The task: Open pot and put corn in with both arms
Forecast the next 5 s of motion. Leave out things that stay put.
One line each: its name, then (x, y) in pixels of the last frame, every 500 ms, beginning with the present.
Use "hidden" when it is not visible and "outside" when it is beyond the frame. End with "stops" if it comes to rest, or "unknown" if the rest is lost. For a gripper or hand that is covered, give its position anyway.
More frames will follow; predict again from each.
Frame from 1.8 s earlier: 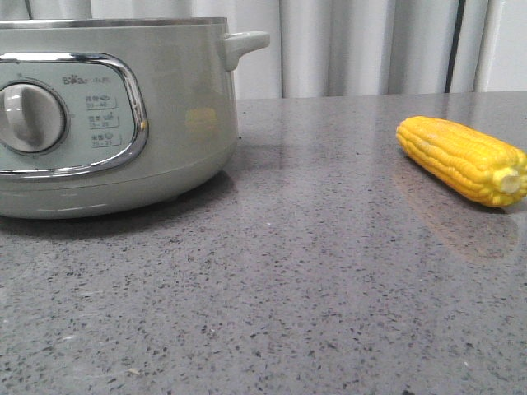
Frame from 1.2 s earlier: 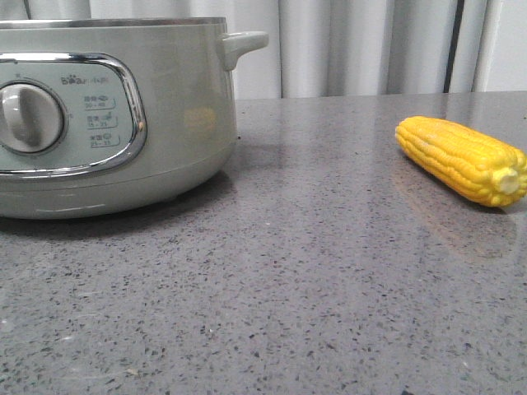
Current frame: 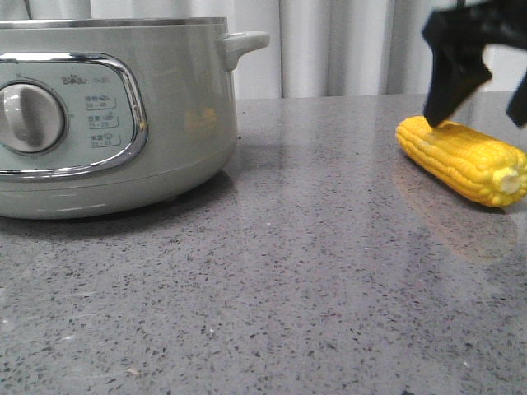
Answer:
yellow corn cob: (462, 160) (403, 46) hidden hidden hidden hidden hidden hidden hidden hidden hidden

